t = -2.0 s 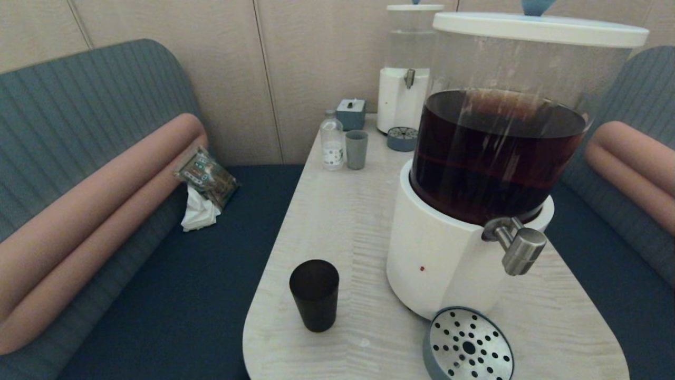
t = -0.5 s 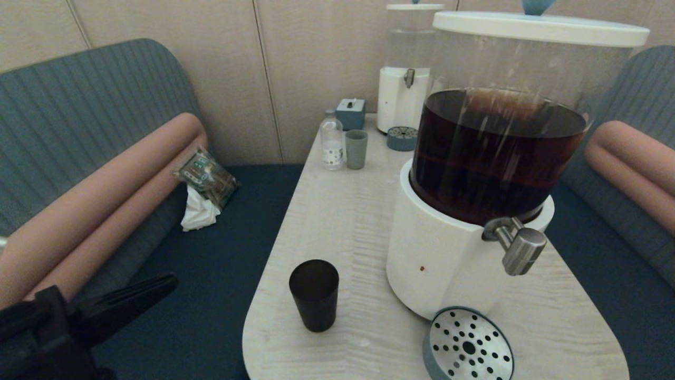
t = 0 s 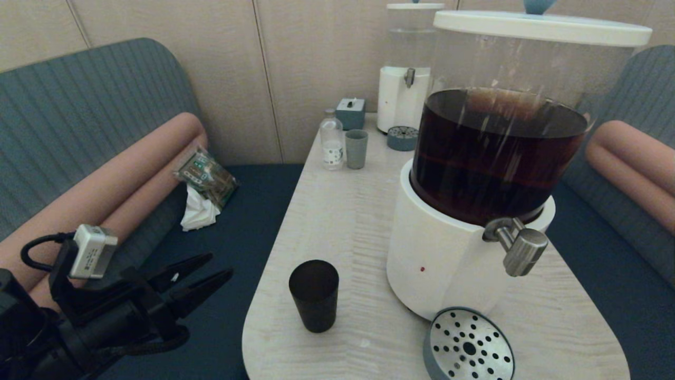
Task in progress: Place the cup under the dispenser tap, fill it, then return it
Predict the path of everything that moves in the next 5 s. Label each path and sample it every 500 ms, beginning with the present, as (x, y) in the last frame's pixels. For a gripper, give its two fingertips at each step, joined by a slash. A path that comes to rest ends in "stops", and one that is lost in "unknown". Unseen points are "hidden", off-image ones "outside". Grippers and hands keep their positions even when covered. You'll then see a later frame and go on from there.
black cup: (314, 296) (314, 296) (314, 296) (314, 296) (314, 296) (314, 296) (314, 296) (314, 296) (314, 296) (315, 296) (336, 288)
robot's left gripper: (209, 253)/(228, 266) (219, 270)/(239, 307) (243, 267)/(258, 316) (261, 263)/(274, 306) (269, 276)/(279, 320) (286, 277)/(296, 321) (305, 275)/(315, 319) (316, 277)/(328, 320) (324, 277)/(339, 318) (328, 288)/(337, 314) (353, 276)/(362, 306)

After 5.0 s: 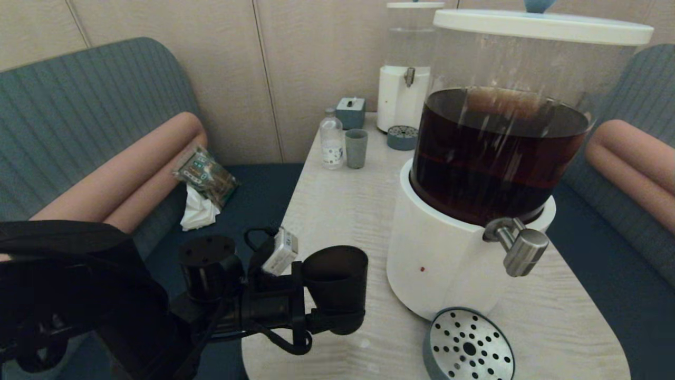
black cup: (336, 288) (410, 277) (445, 305) (459, 314) (466, 314) (471, 317) (474, 320) (478, 324) (490, 326) stops
robot's left gripper: (353, 276)/(362, 306) (420, 263)/(440, 298) (449, 289)/(471, 326) (463, 295)/(486, 331) (467, 299)/(490, 334) (470, 299)/(494, 333) (472, 304)/(496, 339) (475, 307)/(499, 343) (472, 308)/(505, 356) (469, 303)/(508, 360) (463, 310)/(506, 373)

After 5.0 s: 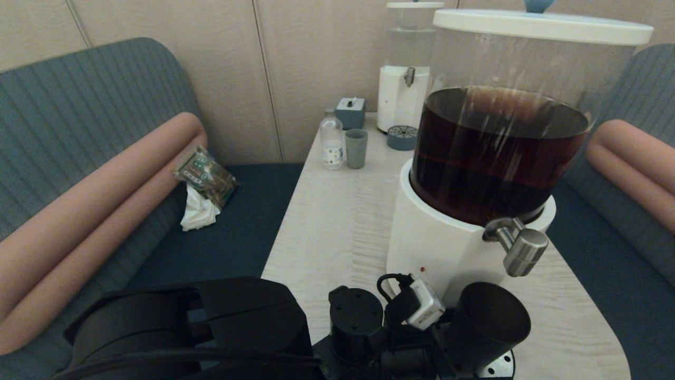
robot's left gripper: (463, 310)/(506, 373) (454, 313)/(499, 379) (441, 323)/outside (430, 326)/outside (429, 322)/outside (432, 328)/outside (449, 347)/(450, 349) (451, 346)/(452, 347) (454, 344)/(455, 345) (458, 340)/(459, 341) (458, 340)/(459, 342)

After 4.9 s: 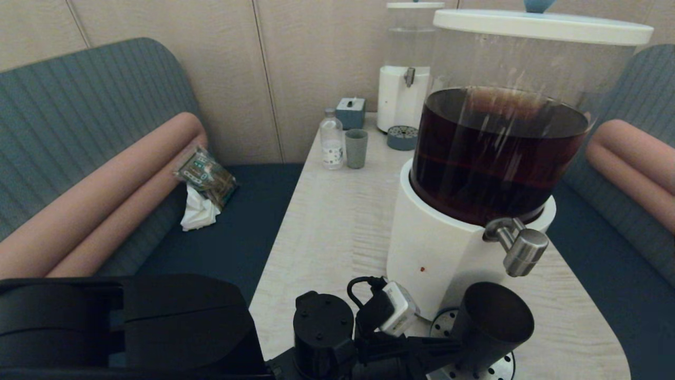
robot's left gripper: (457, 341)/(458, 342) (459, 339)/(460, 340) (460, 338)/(460, 339) (455, 343)/(456, 344) (432, 356)/(433, 357) (310, 272)/(310, 273) (115, 190)/(116, 190) outside outside outside outside

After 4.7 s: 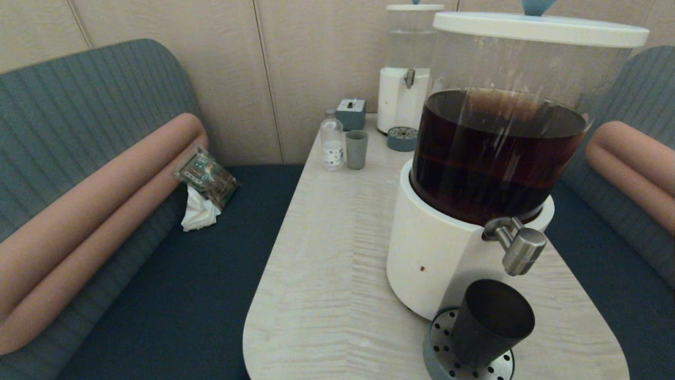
robot's right gripper: outside outside outside outside outside outside outside outside (653, 220)/(654, 220) (593, 211)/(594, 212) (566, 232)/(567, 232)

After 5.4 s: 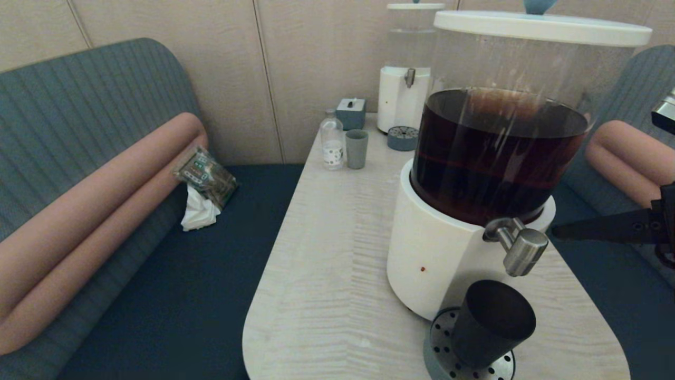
robot's right gripper: (560, 231)/(560, 231) (552, 230)/(552, 230) (540, 230)/(541, 230) (531, 229)/(531, 229) (521, 236)/(522, 236) (511, 226)/(511, 226) (506, 229)/(506, 229) (506, 233)/(506, 233) (515, 224)/(516, 224) (544, 214)/(544, 213) (640, 199)/(640, 199)

